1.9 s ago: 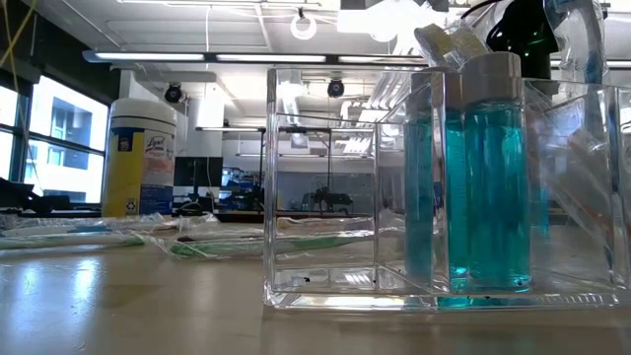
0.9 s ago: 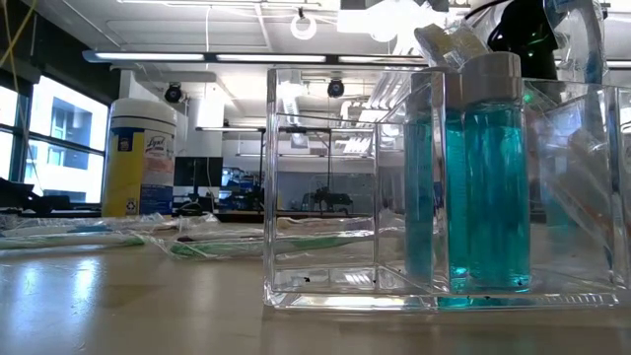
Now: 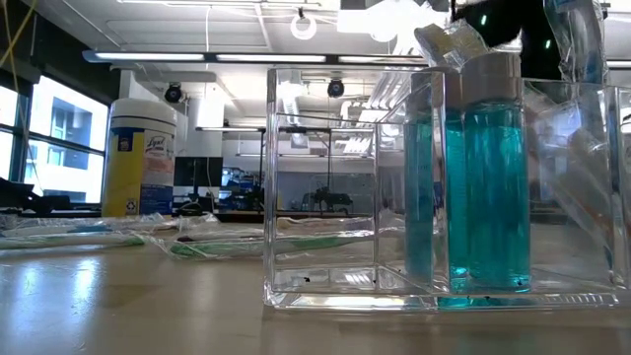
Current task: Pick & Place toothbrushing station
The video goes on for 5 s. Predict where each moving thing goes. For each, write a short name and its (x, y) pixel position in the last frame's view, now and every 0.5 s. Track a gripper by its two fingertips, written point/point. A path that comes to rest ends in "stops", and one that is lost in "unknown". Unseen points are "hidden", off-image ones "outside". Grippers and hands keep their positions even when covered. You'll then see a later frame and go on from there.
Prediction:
clear acrylic organizer: (449, 189) (449, 189) (449, 189) (449, 189) (449, 189) (473, 189) (483, 189) stops
teal mouthwash bottle: (508, 113) hidden hidden hidden (503, 8) (534, 107) (547, 148) (549, 158) (549, 166) stops
teal mouthwash bottle: (494, 176) (494, 176) (494, 176) (494, 176) (494, 176) (533, 176) (559, 172) stops
teal mouthwash bottle: (436, 178) (436, 178) (436, 178) (436, 178) (436, 178) (450, 178) (458, 178) stops
right gripper: (498, 61)/(537, 75) outside outside outside outside (525, 26)/(570, 33) (521, 35)/(566, 39) (518, 21)/(553, 32) outside outside outside

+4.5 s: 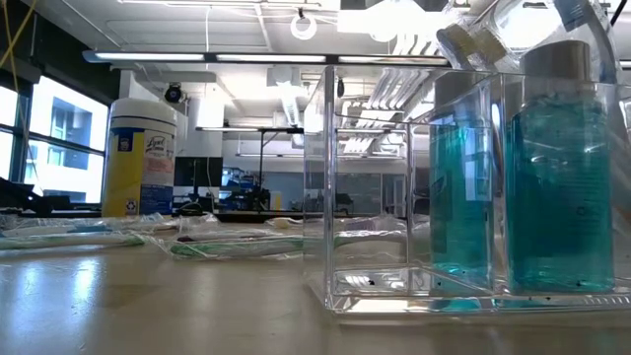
left gripper: outside outside outside outside outside (96, 174)/(105, 173) (99, 197)/(107, 195) (101, 219)/(107, 215) (96, 234)/(101, 229) (96, 233)/(101, 230) outside

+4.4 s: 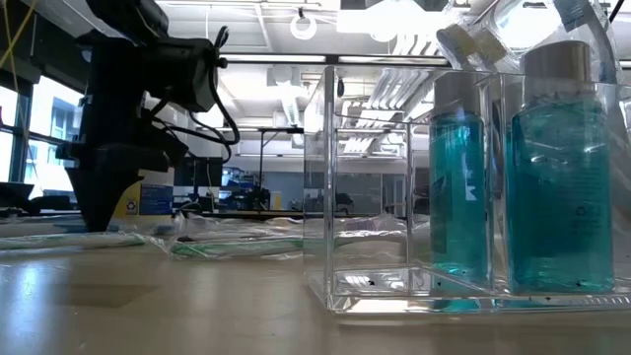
wrapped blue and white toothbrush: (84, 227) hidden hidden hidden hidden hidden (409, 71) (411, 65) (409, 70) (422, 133) (420, 140)
left gripper: (96, 233)/(101, 230) outside outside outside outside outside (424, 19)/(417, 28) (426, 10)/(419, 22) (426, 8)/(418, 20) (428, 0)/(406, 37) (422, 0)/(406, 39)

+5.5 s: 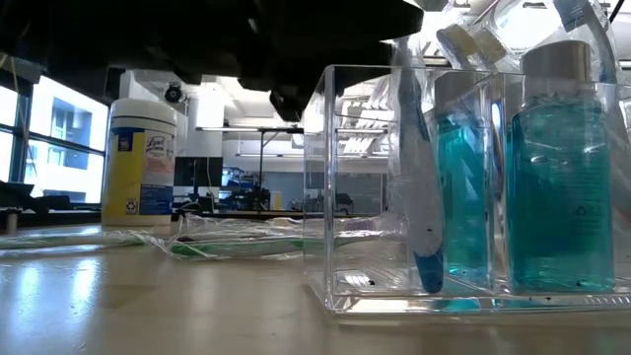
wrapped blue and white toothbrush: (417, 143) (420, 140) (422, 137) (420, 139) (413, 150) (408, 158) stops
left gripper: (422, 18)/(394, 51) (412, 11)/(394, 33) (402, 5)/(393, 15) (400, 5)/(390, 24) (358, 10)/(350, 29) outside outside (212, 80)/(220, 76) (226, 121)/(234, 117) (251, 190)/(258, 186) (258, 238)/(269, 232)

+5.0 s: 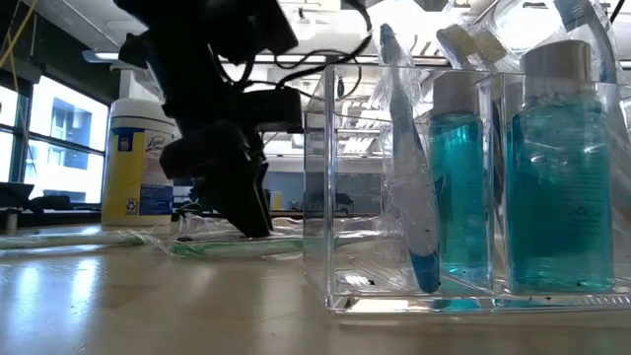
wrapped purple and white toothbrush: (264, 235) (262, 235) (224, 185) (182, 104) (136, 4) hidden (385, 5) (382, 11) (387, 18) (393, 23) (397, 44)
wrapped green and white toothbrush: (54, 241) (54, 241) (28, 238) (17, 237) stops
left gripper: (258, 238)/(269, 232) (260, 238)/(268, 234) (218, 188)/(227, 184) outside outside outside outside outside (386, 0)/(380, 0) (394, 0)/(386, 0) (407, 1)/(398, 4)

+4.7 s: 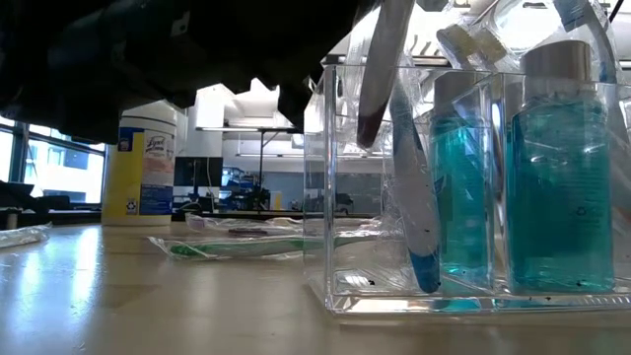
wrapped purple and white toothbrush: (394, 25) (398, 58) (402, 91) (402, 93) (419, 128) stops
wrapped green toothbrush: (274, 246) (274, 246) (274, 246) (274, 246) (274, 246) (274, 246) (274, 246) (274, 246) (274, 246) (280, 245) (293, 243)
left gripper: (398, 0)/(389, 0) (412, 1)/(404, 6) (426, 2)/(418, 12) (426, 3)/(418, 13) (424, 0)/(418, 43) (385, 0)/(393, 16) (310, 21)/(317, 29) (249, 113)/(256, 106) (256, 170)/(264, 165) (256, 233)/(269, 221) (271, 255)/(280, 240)

